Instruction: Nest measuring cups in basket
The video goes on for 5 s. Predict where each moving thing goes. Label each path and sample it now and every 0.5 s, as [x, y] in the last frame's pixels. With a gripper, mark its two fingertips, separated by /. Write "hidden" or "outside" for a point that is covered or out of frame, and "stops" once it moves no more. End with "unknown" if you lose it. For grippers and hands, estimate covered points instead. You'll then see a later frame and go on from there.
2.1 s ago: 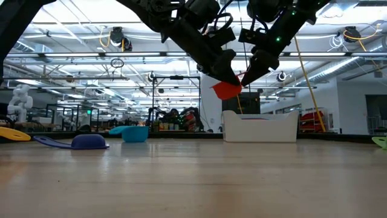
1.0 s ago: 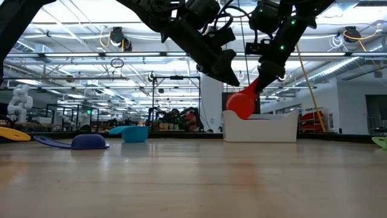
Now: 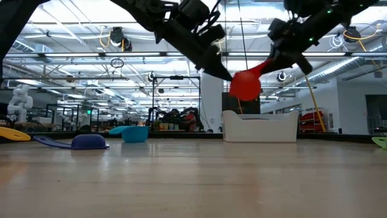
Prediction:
red measuring cup: [247, 83] [250, 78] [247, 80] [239, 82] [232, 84] [235, 82] [238, 80] [242, 85] [248, 92] [250, 102] [252, 109]
robot's left gripper: [230, 80]/[232, 80] [239, 76]/[238, 77] [240, 79]/[240, 79] [218, 96]/[218, 96] [227, 88]/[227, 88] [230, 86]/[230, 86] [238, 76]/[238, 76] [234, 71]/[234, 75] [203, 76]/[205, 81] [189, 92]/[191, 96] [191, 92]/[192, 95]
robot's right gripper: [261, 73]/[261, 73] [263, 67]/[263, 67] [259, 65]/[259, 64] [257, 71]/[254, 66] [235, 74]/[232, 68] [243, 80]/[238, 75] [246, 86]/[241, 81] [244, 84]/[243, 84] [248, 93]/[247, 92] [253, 107]/[252, 107] [256, 113]/[255, 112]

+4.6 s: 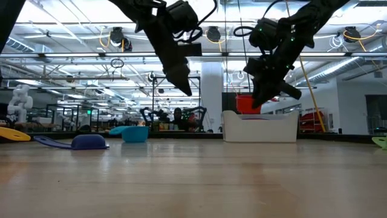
red measuring cup: [251, 104] [252, 110] [252, 116] [252, 119] stops
robot's right gripper: [252, 108]/[252, 107] [257, 113]/[255, 112] [254, 114]/[251, 112] [250, 109]/[247, 105] [260, 102]/[259, 100] [270, 112]/[269, 111] [263, 105]/[263, 104] [262, 109]/[262, 108] [266, 113]/[265, 112] [261, 112]/[261, 111] [265, 109]/[265, 108]

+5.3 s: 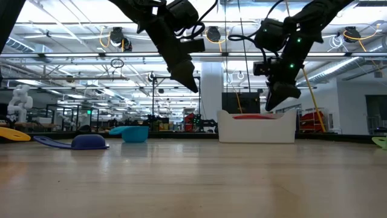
teal measuring cup: [132, 133] [132, 133] [132, 133] [132, 133] [132, 133] [134, 132] [154, 118] [179, 96] [209, 64] [230, 52] [237, 70]
robot's left gripper: [196, 89]/[197, 92] [192, 91]/[193, 94] [167, 96]/[165, 98] [129, 99]/[124, 102] [130, 122]/[114, 128] [126, 130]/[119, 132] [143, 127]/[142, 128] [184, 90]/[184, 91] [216, 61]/[217, 61] [235, 48]/[235, 48] [255, 74]/[256, 74]
robot's right gripper: [267, 110]/[267, 109] [261, 96]/[261, 96] [271, 103]/[270, 103] [266, 98]/[265, 98] [266, 98]/[265, 99] [265, 98]/[264, 98] [248, 84]/[247, 84] [245, 80]/[244, 80] [275, 76]/[274, 75] [282, 56]/[282, 55] [286, 55]/[285, 54]

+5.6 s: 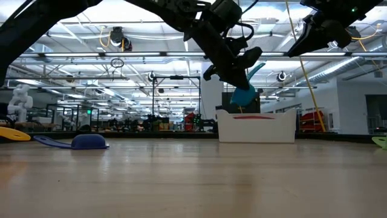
teal measuring cup: [245, 91] [247, 102] [249, 112] [250, 121] stops
robot's left gripper: [247, 88]/[248, 87] [249, 97]/[250, 97] [247, 101]/[253, 100] [246, 72]/[254, 69] [218, 70]/[221, 68] [190, 80]/[190, 79] [109, 69]/[102, 66] outside outside/[4, 101] outside/[26, 128] outside/[16, 151]
robot's right gripper: [289, 56]/[289, 55] [290, 55]/[289, 54] [290, 55]/[290, 54] [291, 56]/[290, 56] [292, 55]/[292, 55] [289, 53]/[289, 53] [280, 50]/[279, 50] [277, 52]/[277, 53] [277, 52]/[276, 52] [283, 63]/[281, 63] [281, 61]/[279, 61]

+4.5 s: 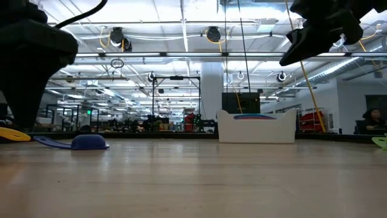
yellow measuring cup: [3, 134] [5, 134] [7, 134] [10, 134] [24, 133] [65, 129] [81, 126] [91, 125] [154, 92] [196, 82] [224, 88]
robot's left gripper: outside/[26, 128] outside/[16, 151] outside/[7, 151] [11, 150]/[16, 149] [68, 144]/[71, 141] [125, 131]/[128, 123] [143, 122]/[142, 112] [150, 122]/[149, 112] [160, 66]/[166, 50] [154, 65]/[159, 58] [155, 64]/[160, 59]
robot's right gripper: [283, 63]/[281, 63] [281, 61]/[279, 61] [281, 61]/[279, 61] [258, 47]/[256, 48] [224, 55]/[222, 54] [190, 97]/[185, 88] [156, 105]/[151, 86] [152, 99]/[152, 98] [188, 78]/[188, 78] [234, 54]/[234, 54] [257, 65]/[257, 65]

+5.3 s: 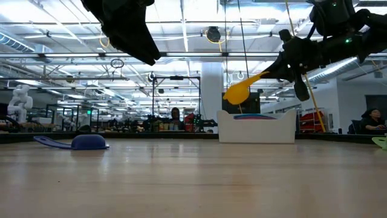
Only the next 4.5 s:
yellow measuring cup: [241, 91] [244, 97] [247, 103] [250, 108] [251, 115] [252, 118] stops
robot's left gripper: [155, 64]/[160, 59] [155, 64]/[159, 59] [155, 64]/[159, 59] [158, 64]/[163, 59] [161, 62]/[166, 56] [163, 60]/[168, 53] [168, 59]/[175, 53] [173, 54]/[178, 49] [173, 54]/[178, 49] [175, 56]/[180, 52]
robot's right gripper: [261, 76]/[261, 76] [263, 84]/[263, 84] [266, 92]/[265, 90] [268, 96]/[266, 90] [279, 103]/[277, 95] [276, 98]/[277, 91] [270, 104]/[270, 102] [274, 120]/[274, 120] [276, 119]/[276, 119] [268, 104]/[268, 104]

